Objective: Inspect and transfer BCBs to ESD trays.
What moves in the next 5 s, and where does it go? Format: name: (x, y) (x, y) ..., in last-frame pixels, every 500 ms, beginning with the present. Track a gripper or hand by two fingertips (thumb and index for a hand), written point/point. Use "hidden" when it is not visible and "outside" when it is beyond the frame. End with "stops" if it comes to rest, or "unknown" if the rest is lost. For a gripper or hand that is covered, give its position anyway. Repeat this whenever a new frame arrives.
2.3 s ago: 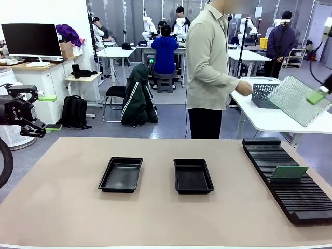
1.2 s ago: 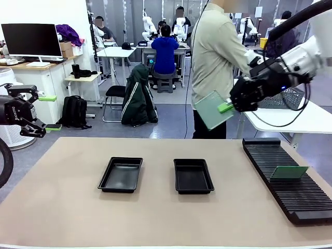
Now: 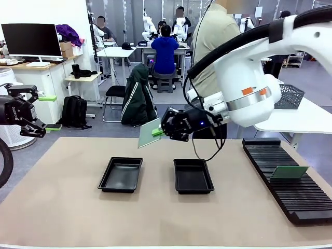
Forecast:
green circuit board: (150, 133) (139, 144) (129, 156) (127, 157) (127, 161) (123, 168) (122, 171) (122, 171) (121, 173) (120, 175) (121, 176)
robot's right gripper: (154, 135)/(154, 134) (141, 145)/(141, 145) (133, 157)/(133, 157) (131, 158)/(131, 157) (130, 162)/(130, 162) (127, 168)/(126, 168) (125, 172)/(125, 172) (125, 172)/(125, 172) (125, 173)/(124, 172) (124, 174)/(121, 171) (127, 177)/(122, 172)

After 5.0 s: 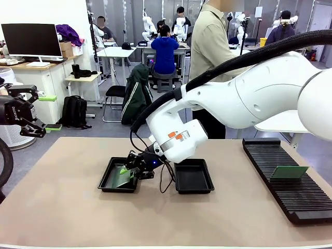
robot's left gripper: (56, 100)/(60, 126) (56, 100)/(60, 126) (56, 100)/(60, 126) (56, 100)/(60, 126) (56, 100)/(60, 126) (56, 100)/(60, 126) (56, 100)/(60, 126) (56, 100)/(60, 126) (56, 100)/(60, 126) (56, 100)/(60, 126) (63, 102)/(62, 127)
robot's right gripper: (127, 177)/(122, 172) (129, 176)/(120, 169) (134, 172)/(123, 166) (135, 169)/(123, 164) (136, 167)/(123, 162) (146, 163)/(125, 157) (153, 161)/(130, 156) (151, 162)/(128, 157) (151, 162)/(128, 157) (151, 162)/(128, 157) (151, 154)/(128, 146)

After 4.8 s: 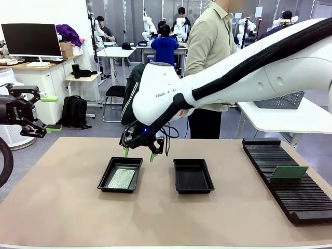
human hand: (236, 101)/(233, 104) (239, 97)/(238, 101) (243, 92)/(243, 97) (262, 84)/(260, 89) (276, 85)/(273, 90) outside outside outside (282, 88)/(280, 93) outside outside
robot's left gripper: (58, 101)/(61, 127) (70, 104)/(61, 126) (78, 114)/(59, 129) (91, 126)/(70, 133) (104, 137)/(82, 140) (115, 146)/(93, 148) (119, 154)/(96, 155) (118, 161)/(95, 161) (116, 165)/(94, 165) (116, 168)/(94, 168) (116, 168)/(94, 168)
robot's right gripper: (151, 160)/(128, 154) (151, 151)/(129, 139) (150, 149)/(131, 133) (152, 145)/(137, 125) (162, 154)/(148, 135) (171, 161)/(156, 142) stops

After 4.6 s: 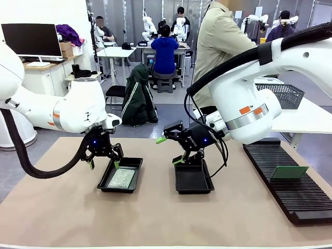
robot's left gripper: (116, 168)/(94, 168) (116, 168)/(94, 168) (115, 173)/(93, 173) (116, 172)/(95, 172) (116, 173)/(97, 173) (112, 175)/(102, 175) (109, 174)/(106, 174) stops

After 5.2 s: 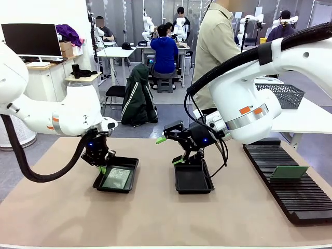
green circuit board: (117, 178) (103, 179) (85, 181) (70, 181) (65, 182) stops
black plastic tray: (116, 174) (100, 175) (80, 176) (64, 177) (60, 177) stops
human hand: outside outside outside outside outside outside outside (263, 79)/(261, 83) outside outside (213, 115)/(210, 119)
robot's left gripper: (104, 173)/(104, 173) (86, 173)/(86, 173) (66, 174)/(65, 174) (49, 175)/(48, 175) (46, 177)/(45, 177) (51, 178)/(41, 178) (53, 176)/(38, 177) (55, 171)/(32, 172) (47, 160)/(23, 160) (44, 153)/(19, 153) (44, 153)/(19, 154)

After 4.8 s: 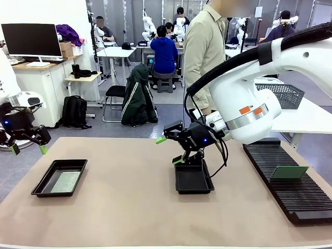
human hand: (213, 115)/(210, 119) outside outside outside outside (227, 126)/(224, 130) (228, 123)/(225, 128) (232, 120)/(230, 123) (230, 119)/(228, 123) (229, 119)/(226, 123) (227, 119)/(224, 122)
robot's right gripper: (173, 161)/(158, 142) (173, 161)/(158, 142) (173, 161)/(158, 142) (178, 159)/(163, 141) (213, 148)/(196, 131) (270, 136)/(252, 125) (309, 125)/(296, 127) (323, 117)/(323, 129) (326, 115)/outside (329, 114)/outside (330, 114)/outside

